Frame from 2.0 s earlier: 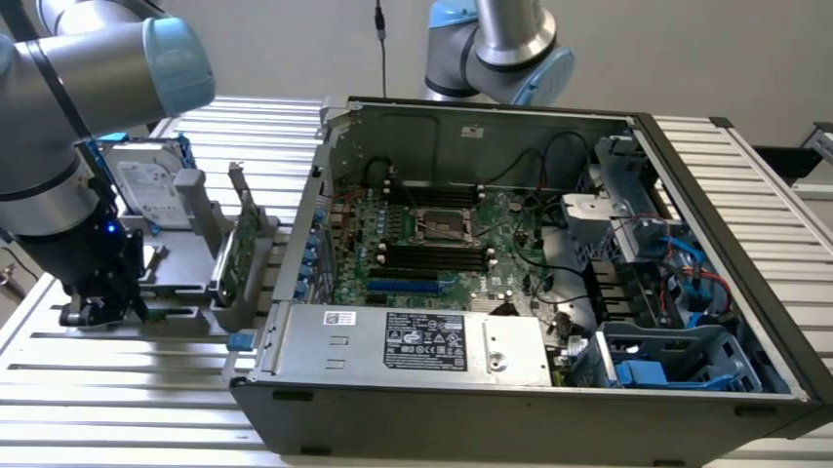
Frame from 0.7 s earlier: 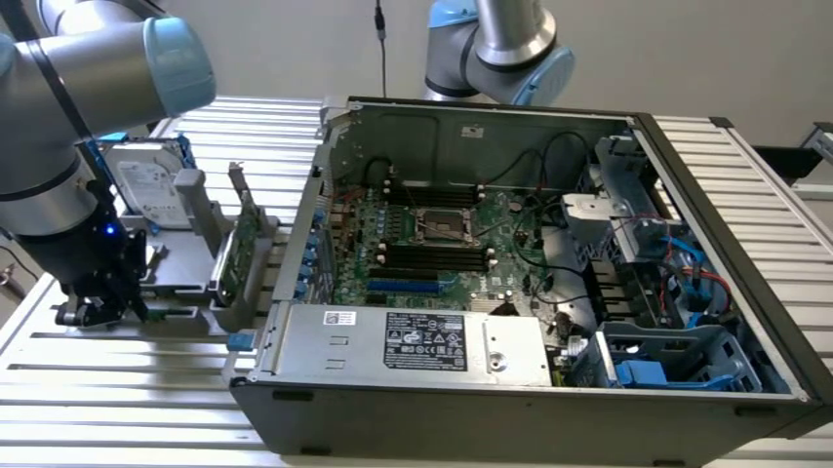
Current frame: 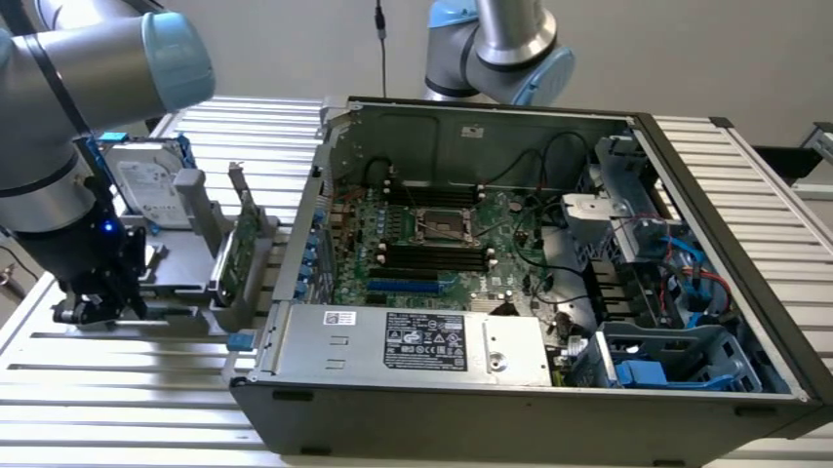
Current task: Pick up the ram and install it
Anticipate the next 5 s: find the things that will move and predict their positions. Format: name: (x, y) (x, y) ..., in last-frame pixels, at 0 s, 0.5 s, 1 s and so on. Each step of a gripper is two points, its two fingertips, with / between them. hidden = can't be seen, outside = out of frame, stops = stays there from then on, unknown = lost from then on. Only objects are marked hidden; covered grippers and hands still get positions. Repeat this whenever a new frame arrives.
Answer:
green RAM stick: (133, 312) (129, 308) (125, 302) (116, 290) (114, 278) (122, 266) (128, 253) (135, 240) (152, 231) (170, 223) (187, 214)
gripper: (136, 317)/(134, 320) (133, 313)/(131, 316) (126, 304)/(125, 307) (118, 291)/(116, 294) (113, 278)/(111, 281) (122, 265)/(119, 268) (128, 253)/(126, 256) (134, 241)/(132, 244) (150, 230)/(148, 234) (172, 222)/(170, 225) (193, 212)/(192, 216)

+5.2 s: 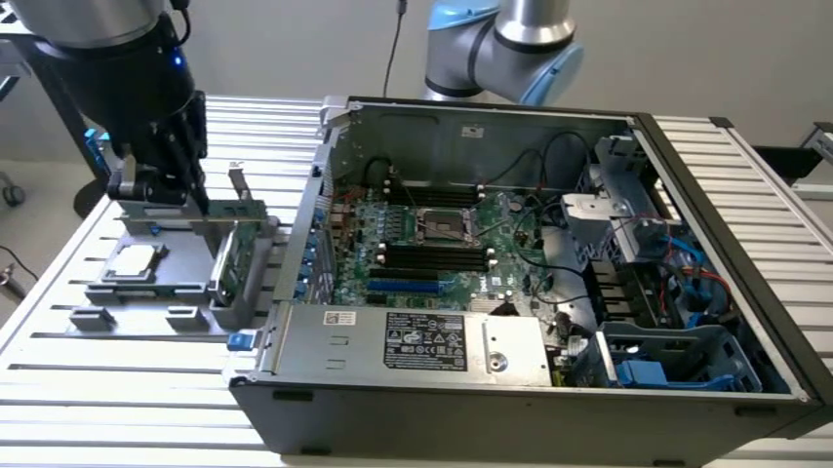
green RAM stick: (194, 211) (215, 199) (238, 193) (263, 191) (288, 192) (313, 193) (338, 194) (363, 195) (383, 192) (397, 185) (412, 178)
gripper: (201, 207)/(200, 210) (222, 193)/(221, 197) (246, 188)/(245, 191) (271, 188)/(270, 192) (295, 189)/(294, 192) (320, 190)/(319, 193) (345, 191)/(344, 194) (369, 191)/(369, 194) (393, 192)/(393, 195) (415, 189)/(415, 192) (425, 179)/(425, 182)

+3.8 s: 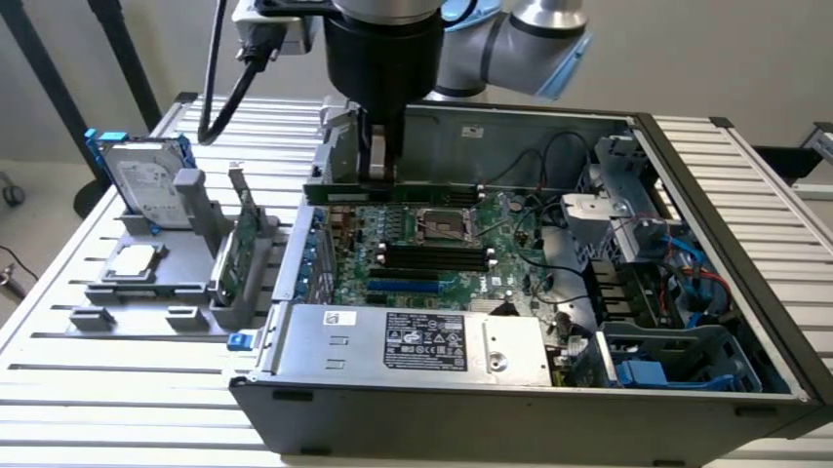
green RAM stick: (377, 195) (392, 188) (406, 181) (420, 174) (435, 166) (441, 164) (446, 166) (449, 171) (449, 175) stops
gripper: (384, 192)/(383, 195) (408, 192)/(408, 195) (421, 184)/(421, 187) (430, 174)/(430, 176) (438, 164)/(438, 167) (445, 160)/(445, 163) (450, 166)/(451, 168) (452, 172)/(452, 175) (452, 177)/(452, 180) stops

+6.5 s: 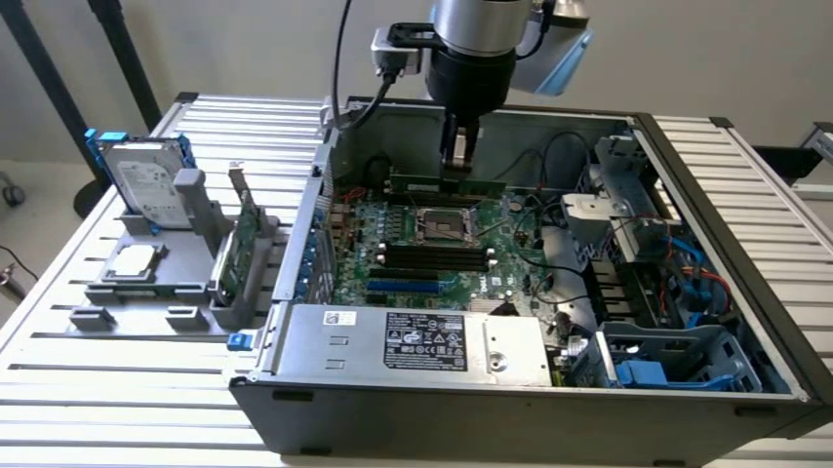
green RAM stick: (446, 186) (445, 193) (443, 200) (442, 205) (441, 212) (440, 219) (439, 226) (438, 232) (438, 237) (437, 242) (437, 247)
gripper: (450, 188)/(450, 191) (448, 194)/(448, 197) (446, 201)/(446, 204) (445, 209)/(444, 211) (443, 216)/(443, 218) (443, 223)/(442, 225) (442, 229)/(442, 232) (442, 234)/(442, 237) (442, 239)/(441, 241) (441, 244)/(441, 247) (440, 250)/(440, 252)

